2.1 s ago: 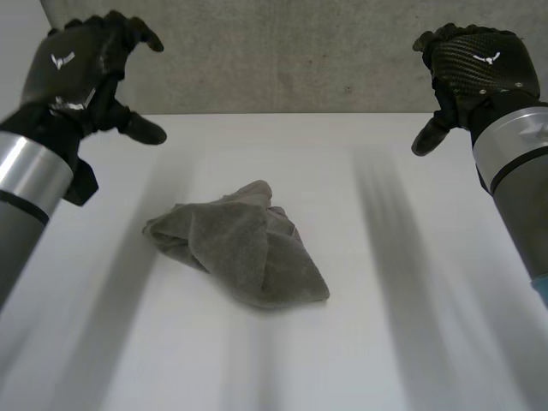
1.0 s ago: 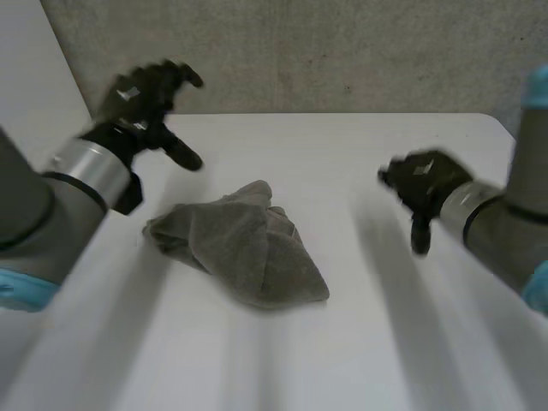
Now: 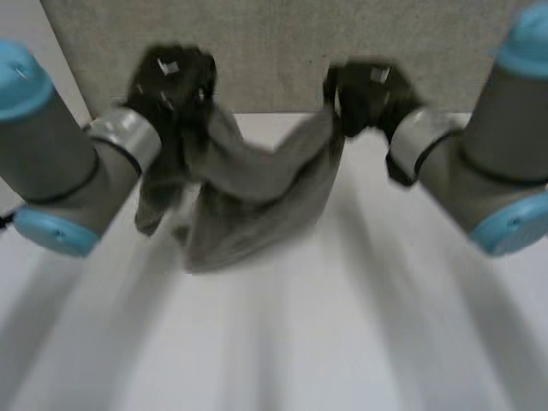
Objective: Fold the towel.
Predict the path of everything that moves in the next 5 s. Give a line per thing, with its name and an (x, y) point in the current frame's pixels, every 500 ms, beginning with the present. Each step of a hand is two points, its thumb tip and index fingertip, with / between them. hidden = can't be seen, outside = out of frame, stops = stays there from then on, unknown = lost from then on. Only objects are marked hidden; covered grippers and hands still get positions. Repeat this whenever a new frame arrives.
gray towel: (241, 188) (252, 270) (252, 270) (244, 262) (235, 255) (221, 268) (227, 260) (219, 279) (213, 262) (219, 244) (210, 253)
left robot hand: (204, 137)/(211, 104) (171, 277)/(185, 252) (195, 233)/(223, 168) (204, 224)/(223, 181) (213, 216)/(224, 193) (163, 271)/(170, 247) (131, 277)/(142, 248) (130, 266)/(140, 237) (135, 221)/(140, 194) (146, 183)/(152, 157) (110, 215)/(113, 185)
right robot hand: (344, 131)/(330, 104) (321, 319)/(267, 272) (325, 221)/(299, 163) (331, 253)/(302, 198) (337, 286)/(305, 233) (297, 260)/(254, 208) (291, 300)/(235, 268) (289, 329)/(227, 289) (258, 277)/(225, 247) (292, 248)/(245, 188) (284, 297)/(246, 257)

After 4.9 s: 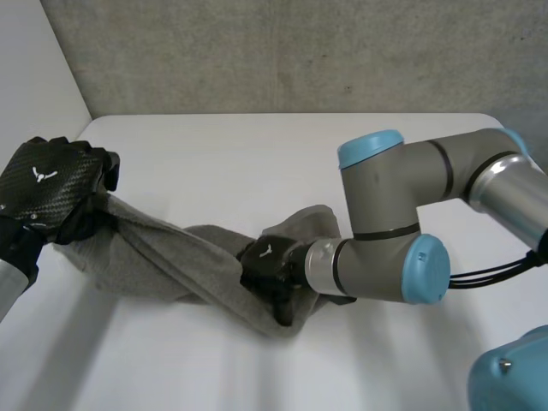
gray towel: (211, 259) (210, 229) (235, 251) (247, 255) (244, 246) (249, 225) (261, 214) (274, 214) (287, 215) (289, 225) (289, 227)
left robot hand: (108, 222)/(111, 191) (120, 187)/(120, 160) (146, 225)/(151, 199) (156, 245)/(160, 222) (153, 235)/(155, 210) (145, 192)/(147, 164) (144, 182)/(146, 154) (149, 208)/(152, 183) (154, 235)/(158, 212) stops
right robot hand: (285, 324)/(243, 280) (281, 190)/(255, 163) (319, 265)/(292, 242) (335, 249)/(307, 220) (326, 227)/(300, 201) (370, 176)/(347, 150) (399, 180)/(371, 145) (392, 233)/(353, 186) (386, 285)/(336, 226) (386, 272)/(328, 221) (378, 282)/(320, 248)

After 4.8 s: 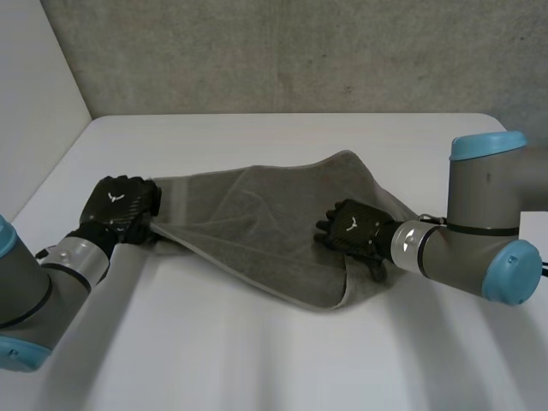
gray towel: (289, 226) (289, 228) (290, 228) (291, 228) (291, 228) (280, 210) (278, 163) (288, 104) (287, 146) (282, 194) (280, 198)
left robot hand: (151, 237)/(155, 215) (152, 238)/(157, 217) (152, 238)/(157, 217) (152, 238)/(157, 217) (153, 238)/(157, 217) (140, 191)/(146, 167) (130, 113)/(138, 94) (129, 33)/(137, 27) (147, 110)/(153, 98) (162, 209)/(168, 189) (151, 241)/(162, 202)
right robot hand: (379, 279)/(317, 238) (377, 286)/(325, 262) (382, 281)/(341, 259) (385, 280)/(353, 259) (386, 277)/(354, 257) (445, 205)/(420, 185) (485, 115)/(466, 99) (485, 38)/(470, 28) (443, 115)/(425, 96) (420, 207)/(399, 177) (424, 221)/(403, 189)

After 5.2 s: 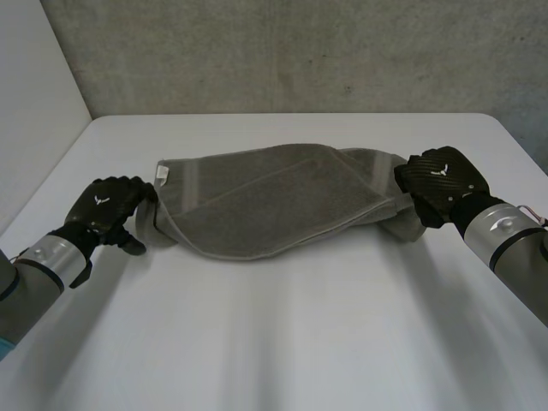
gray towel: (279, 199) (273, 203) (273, 203) (284, 196) (285, 215) (284, 232) (284, 236) (313, 237) (349, 238) (349, 238) (310, 240)
left robot hand: (143, 251)/(156, 200) (140, 221)/(152, 143) (128, 246)/(150, 203) (105, 199)/(115, 174) (111, 182)/(119, 167) (130, 195)/(139, 167) (143, 215)/(152, 163) (150, 222)/(157, 165) (155, 225)/(161, 167) (163, 228)/(170, 168) (182, 235)/(193, 171)
right robot hand: (425, 222)/(403, 190) (426, 230)/(404, 199) (426, 234)/(403, 201) (459, 219)/(435, 188) (464, 201)/(439, 174) (450, 200)/(423, 163) (436, 211)/(408, 153) (473, 216)/(448, 166) (523, 220)/(502, 183) (478, 175)/(457, 142) (322, 233)/(295, 190)

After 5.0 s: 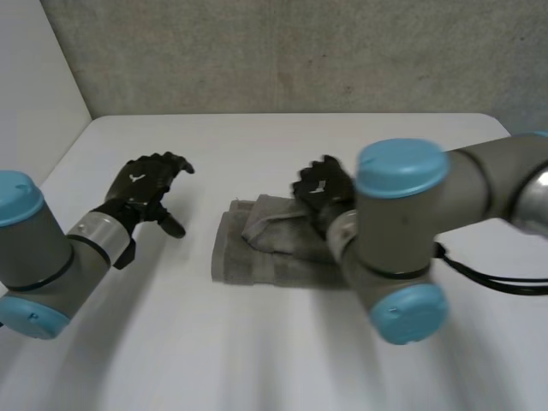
gray towel: (310, 240) (310, 238) (310, 238) (309, 238) (309, 238) (309, 238) (308, 238) (303, 239) (299, 241) stops
left robot hand: (182, 235)/(193, 171) (270, 249)/(290, 223) (255, 253)/(271, 234) (248, 245)/(267, 222) (227, 261)/(253, 224) (258, 252)/(279, 225) (258, 248)/(274, 229) (243, 227)/(261, 206) (223, 274)/(246, 242) (256, 245)/(277, 213) (247, 223)/(262, 199)
right robot hand: (322, 233)/(295, 190) (407, 305)/(372, 233) (407, 306)/(372, 233) (408, 307)/(372, 235) (402, 308)/(366, 235) (404, 308)/(367, 235) (405, 310)/(367, 237) (405, 309)/(367, 236) (402, 313)/(364, 241) (406, 310)/(368, 237) (405, 307)/(367, 234)

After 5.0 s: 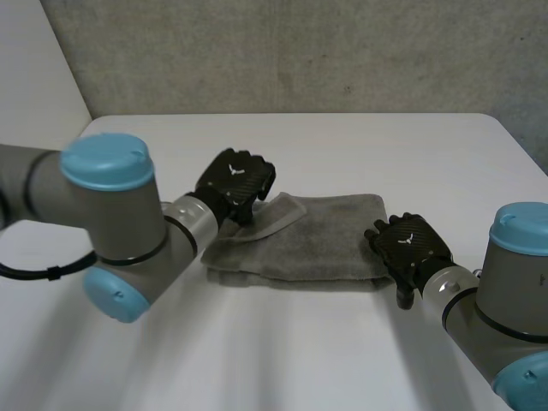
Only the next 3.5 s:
gray towel: (297, 241) (296, 241) (296, 241) (295, 241) (301, 244) (288, 243) (284, 249) (281, 255)
left robot hand: (247, 223)/(262, 199) (230, 230)/(243, 205) (213, 236)/(223, 211) (205, 245)/(213, 221) (206, 228)/(212, 200) (209, 215)/(214, 185) (227, 228)/(231, 198) (245, 240)/(247, 211)
right robot hand: (405, 307)/(367, 234) (398, 297)/(364, 234) (391, 288)/(361, 234) (385, 288)/(358, 241) (355, 291)/(326, 249) (289, 280)/(260, 237) (308, 278)/(282, 221) (328, 277)/(303, 205)

